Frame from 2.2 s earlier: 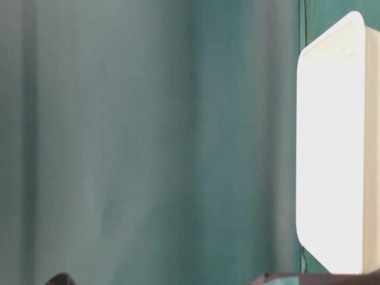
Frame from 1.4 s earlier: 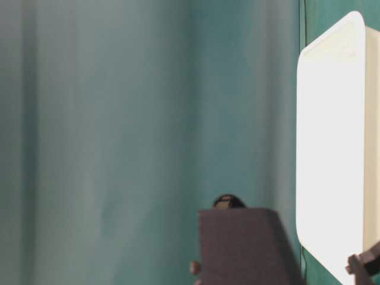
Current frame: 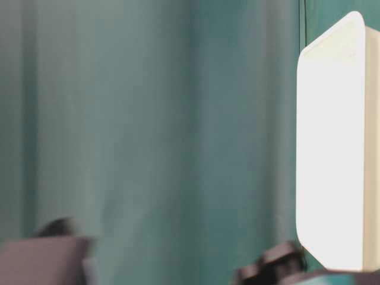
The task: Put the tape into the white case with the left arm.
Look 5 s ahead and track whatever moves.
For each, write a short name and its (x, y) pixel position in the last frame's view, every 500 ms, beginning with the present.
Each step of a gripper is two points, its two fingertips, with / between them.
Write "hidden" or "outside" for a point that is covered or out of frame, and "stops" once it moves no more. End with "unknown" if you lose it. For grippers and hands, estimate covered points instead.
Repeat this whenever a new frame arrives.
white tape roll: hidden hidden hidden (283, 217) (290, 217) (331, 204) (333, 200) (334, 197) stops
black robot gripper: outside outside outside (298, 213)/(290, 214) (303, 215)/(295, 216) (315, 222)/(292, 221) (298, 252)/(274, 246) outside outside outside outside

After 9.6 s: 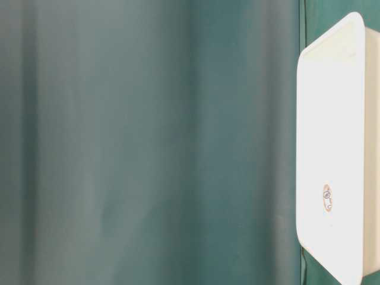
yellow tape roll: hidden hidden (298, 198) (300, 150) (324, 144) (353, 142) stops
black robot gripper: outside outside (320, 199)/(306, 198) (323, 147)/(309, 150) (332, 143)/(312, 146) (333, 154)/(308, 155) (322, 214)/(298, 208) (311, 281)/(289, 267) outside outside outside

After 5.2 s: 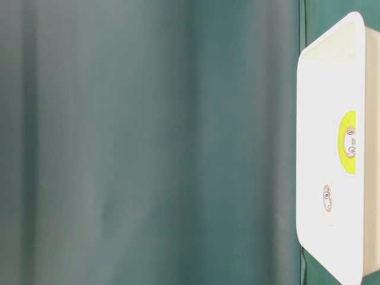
black robot gripper: outside outside outside (379, 273)/(358, 233) (379, 217)/(378, 181) outside outside outside outside outside outside

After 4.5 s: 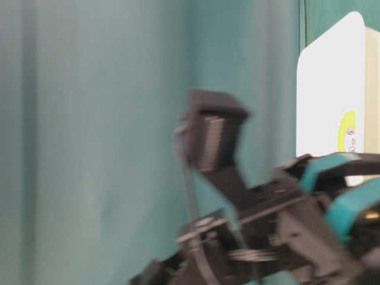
blue tape roll: hidden hidden (297, 140) (293, 145) (300, 139) (324, 119) (335, 109) stops
black robot gripper: outside outside (321, 141)/(306, 142) (314, 144)/(301, 146) (310, 145)/(295, 148) (313, 144)/(293, 147) (316, 156)/(295, 158) (303, 236)/(282, 228) (306, 284)/(287, 284) outside outside

